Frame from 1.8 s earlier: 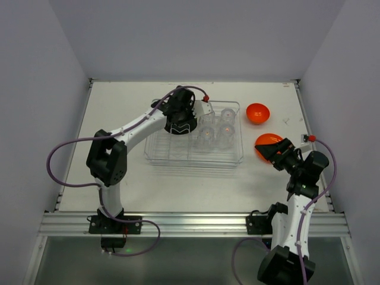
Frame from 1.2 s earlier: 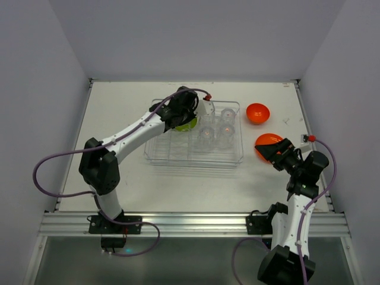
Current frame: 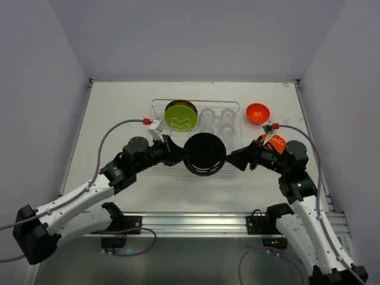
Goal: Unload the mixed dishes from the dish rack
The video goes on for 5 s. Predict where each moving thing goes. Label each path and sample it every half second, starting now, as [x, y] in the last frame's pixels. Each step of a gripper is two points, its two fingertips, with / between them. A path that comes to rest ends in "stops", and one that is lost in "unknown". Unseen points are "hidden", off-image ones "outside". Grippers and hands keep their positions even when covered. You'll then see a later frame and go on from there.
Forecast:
black plate: [204, 154] [207, 159] [252, 137] [275, 140] [271, 146] stops
robot's left gripper: [189, 152]/[190, 152] [193, 158]/[194, 158] [139, 130]/[159, 132] [125, 148]/[147, 151] [125, 149]/[147, 152] [141, 149]/[162, 150] [157, 117]/[174, 106] [171, 119]/[178, 100] [174, 121]/[178, 105] [176, 120]/[180, 105] [179, 117]/[182, 106]
robot's right gripper: [225, 157]/[231, 153] [223, 155]/[223, 155] [269, 141]/[269, 142] [286, 148]/[286, 148] [279, 150]/[283, 158] [272, 141]/[284, 155] [258, 141]/[271, 152] [257, 138]/[270, 148] [255, 139]/[268, 148] stops

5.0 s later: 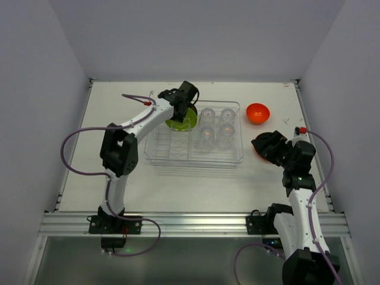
green plate: [181, 118] [181, 120] hidden hidden [193, 129] [202, 163] [202, 175] [201, 178] [204, 175] [218, 166] [277, 138]
robot's left gripper: [179, 116]/[182, 106] [181, 112]/[181, 111] [183, 113]/[183, 112] [184, 105]/[184, 105] [202, 141]/[203, 141] [200, 181]/[200, 182] [197, 191]/[197, 191] [195, 192]/[195, 192] [199, 189]/[199, 190] [195, 159]/[198, 180] [127, 108]/[152, 108]
robot's right gripper: [253, 141]/[265, 149] [253, 140]/[265, 149] [253, 141]/[265, 149] [252, 141]/[264, 150] [249, 142]/[260, 148] [236, 152]/[244, 154] [217, 174]/[225, 174] [212, 175]/[220, 177] [216, 175]/[220, 176] [226, 164]/[226, 164] [286, 149]/[286, 149]

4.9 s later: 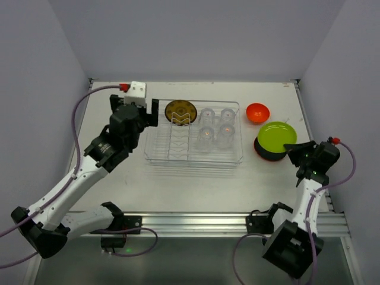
green plate: [277, 137] [274, 145] [271, 145] stops
yellow patterned plate: [181, 113] [181, 113] [181, 113] [181, 113] [181, 113] [181, 113] [181, 113] [181, 113] [181, 110] [175, 112] [159, 117]
wire dish rack: [194, 133] [194, 133] [194, 133] [194, 133] [194, 133] [194, 133] [194, 133] [194, 133] [191, 131] [184, 131] [170, 135]
clear glass: [207, 118] [207, 118] [207, 118] [207, 118] [207, 118] [207, 118] [207, 118] [207, 118] [206, 116] [199, 116] [185, 119]
clear glass: [206, 138] [206, 138] [206, 138] [206, 138] [206, 138] [206, 138] [206, 138] [206, 138] [204, 136] [197, 135] [183, 139]
clear glass: [227, 118] [227, 118] [227, 118] [227, 118] [227, 118] [227, 118] [227, 118] [227, 118] [226, 117] [220, 117] [205, 119]
clear glass: [226, 135] [226, 135] [226, 135] [226, 135] [226, 135] [226, 135] [226, 135] [226, 135] [223, 135] [217, 135] [204, 137]
robot's left gripper: [129, 105]/[154, 108] [137, 127]/[159, 127] [143, 135]/[164, 134] [158, 133]/[178, 128] [161, 126]/[179, 118] [173, 118]/[187, 103] [178, 106]/[185, 87] [179, 107]/[182, 96] [180, 101]/[180, 101] [172, 104]/[172, 104] [156, 110]/[156, 110]
robot's right gripper: [285, 145]/[285, 145] [282, 152]/[282, 153] [277, 136]/[284, 153] [276, 140]/[286, 156] [274, 142]/[286, 157] [271, 132]/[284, 146] [265, 134]/[277, 147] stops

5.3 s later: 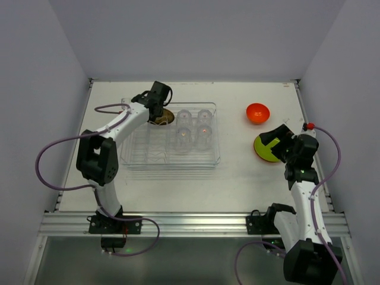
yellow patterned plate: [159, 116] [159, 104] [166, 108] [182, 134] [197, 157] [201, 159] [210, 151] [246, 138] [273, 136] [276, 142] [271, 146]
robot's left gripper: [156, 107]/[156, 107] [162, 89]/[162, 89] [174, 93]/[174, 93] [199, 139]/[199, 139] [195, 172]/[195, 172] [197, 174]/[197, 174] [199, 164]/[197, 176] [164, 111]/[180, 128] [128, 116]/[151, 116] [122, 141]/[145, 142] [121, 141]/[144, 142]
robot's right gripper: [262, 134]/[274, 146] [260, 133]/[273, 145] [255, 133]/[267, 143] [240, 139]/[249, 146] [225, 153]/[234, 153] [218, 160]/[223, 160] [219, 156]/[219, 156] [261, 144]/[261, 144] [284, 148]/[284, 148] [284, 153]/[284, 153] [276, 145]/[284, 160]

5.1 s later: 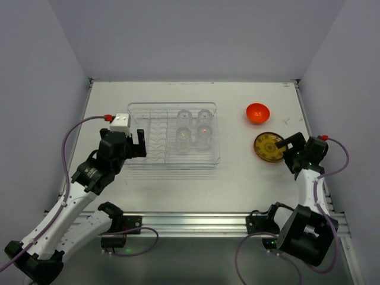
clear glass: [185, 119] [185, 119] [185, 119] [185, 119] [185, 119] [186, 110] [192, 120] [206, 148] [213, 152] [216, 151] [235, 138]
robot's left gripper: [121, 141]/[144, 142] [142, 132]/[164, 132] [178, 108]/[198, 112] [176, 111]/[195, 113] [177, 119]/[192, 121] [177, 113]/[191, 115] [184, 118]/[193, 123] [202, 147]/[202, 151] [212, 154]/[212, 155] [210, 152]/[211, 153] [166, 138]/[181, 136]
robot's right gripper: [277, 143]/[286, 160] [262, 140]/[276, 151] [256, 144]/[269, 155] [254, 144]/[267, 154] [254, 144]/[267, 154] [253, 145]/[266, 154] [239, 157]/[244, 150] [234, 169]/[234, 157] [220, 168]/[221, 161] [217, 161]/[217, 161] [237, 136]/[237, 136]

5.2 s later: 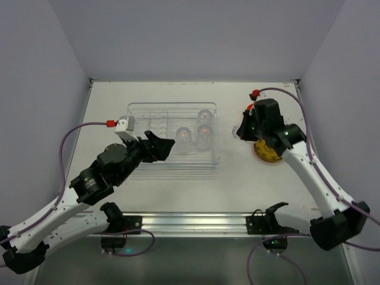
clear glass: [183, 139] [183, 139] [183, 139] [183, 139] [183, 139] [183, 139] hidden [212, 154] [216, 154] [226, 142] [251, 142]
robot's left gripper: [155, 141]/[173, 140] [134, 154]/[154, 156] [137, 155]/[157, 158] [162, 141]/[184, 146] [173, 132]/[194, 135] [179, 134]/[193, 135] [178, 126]/[193, 127] [202, 149]/[206, 152] [207, 152]/[207, 154] [198, 146]/[204, 148] [166, 148]/[181, 146]
robot's right gripper: [239, 132]/[239, 132] [232, 126]/[232, 126] [229, 128]/[235, 127] [243, 119]/[265, 122] [235, 152]/[254, 154] [233, 151]/[251, 152] [224, 159]/[236, 155] [225, 174]/[224, 161] [224, 163]/[224, 163] [229, 151]/[229, 151] [247, 141]/[247, 141]

